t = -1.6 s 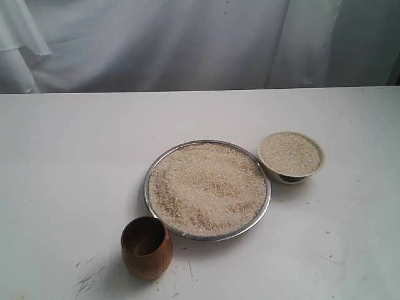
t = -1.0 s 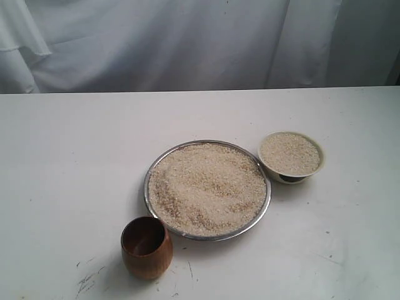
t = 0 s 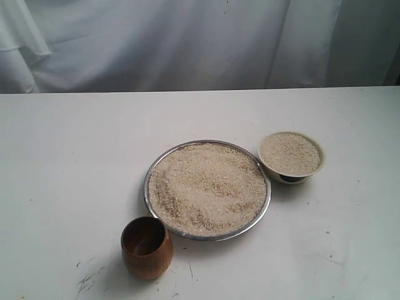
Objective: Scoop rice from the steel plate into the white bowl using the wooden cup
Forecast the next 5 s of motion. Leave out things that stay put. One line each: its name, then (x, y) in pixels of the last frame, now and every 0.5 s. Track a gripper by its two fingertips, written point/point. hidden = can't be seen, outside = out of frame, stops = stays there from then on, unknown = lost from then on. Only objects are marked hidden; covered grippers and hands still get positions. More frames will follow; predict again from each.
wooden cup: (147, 248) (147, 248) (147, 248) (147, 248) (147, 248) (147, 248) (147, 248) (147, 248) (148, 246) (150, 240) (201, 176)
robot's right gripper: outside (398, 100)/(398, 100) (380, 102)/(380, 102) (270, 121)/(270, 121) (165, 203)/(172, 196) (122, 230)/(163, 189) (125, 263)/(166, 221) (125, 263)/(166, 221) (127, 260)/(162, 225) (129, 250)/(164, 214) (184, 181)/(213, 147)

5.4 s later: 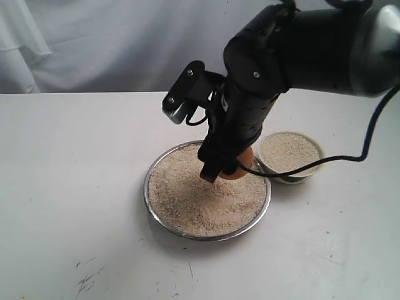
wooden cup: (234, 156) (239, 168) (238, 171) (239, 171) (239, 171) (239, 171) (239, 171) (239, 171) (234, 173) (225, 176) (218, 179)
robot's right gripper: (218, 167)/(237, 131) (226, 181)/(241, 145) (224, 181)/(242, 143) (231, 157)/(259, 120) (275, 121)/(275, 121) (286, 154)/(286, 154) (275, 163)/(275, 163) (270, 158)/(270, 158) (260, 159)/(260, 159) (243, 154)/(243, 154) (232, 157)/(232, 157)

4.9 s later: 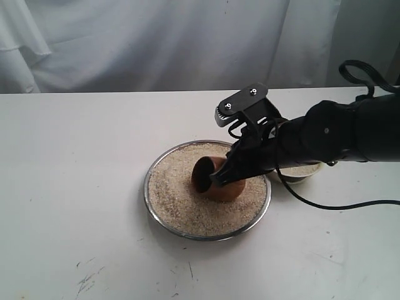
robot's right gripper: (234, 158)/(234, 158) (218, 163)/(218, 163) (218, 161)/(218, 161) (218, 163)/(218, 163) (215, 178)/(215, 178) (224, 158)/(224, 158) (263, 146)/(263, 146) (270, 134)/(270, 134) (266, 137)/(266, 137) (267, 120)/(267, 120) (282, 121)/(282, 121)

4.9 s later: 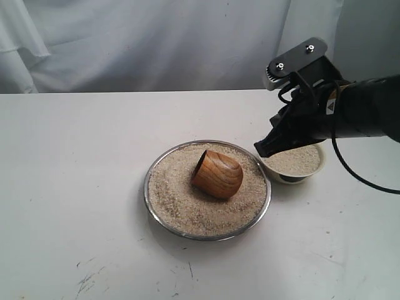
robot's right gripper: (279, 122)/(279, 122) (284, 128)/(284, 128) (268, 137)/(299, 123) (261, 144)/(304, 125) (258, 146)/(284, 118) (239, 164)/(254, 131) (227, 173)/(241, 139) (223, 180)/(238, 144) (221, 186)/(237, 147) (218, 192)/(232, 152) (212, 200)/(226, 161)

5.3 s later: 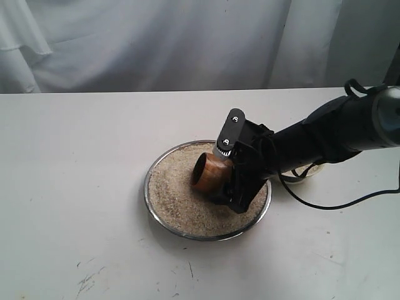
wooden cup: (216, 175) (216, 174) (221, 172) (220, 167) (224, 152) (229, 153) (236, 140) (239, 142) (242, 141) (244, 130) (245, 114)
robot's right gripper: (215, 199)/(229, 160) (215, 198)/(229, 159) (212, 193)/(227, 160) (209, 189)/(227, 160) (213, 167)/(233, 137) (221, 180)/(235, 146) (232, 161)/(246, 124) (226, 161)/(248, 131) (238, 170)/(252, 134) (227, 133)/(253, 104) (218, 142)/(245, 113)

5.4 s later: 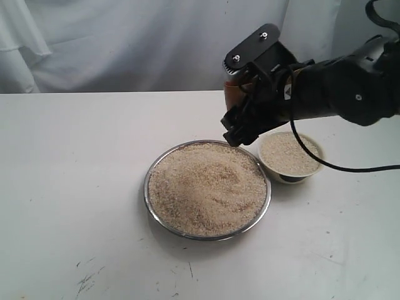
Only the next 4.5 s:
wooden cup: (246, 102) (245, 109) (249, 118) (238, 133) (228, 126) (227, 117) (229, 122) (224, 139) (226, 133) (227, 127)
robot's right gripper: (228, 124)/(260, 93) (239, 124)/(258, 82) (240, 132)/(248, 86) (246, 151)/(231, 113) (242, 141)/(217, 109) (245, 123)/(215, 98) (246, 130)/(214, 109) (241, 145)/(209, 127) (240, 132)/(209, 112) (247, 134)/(216, 114)

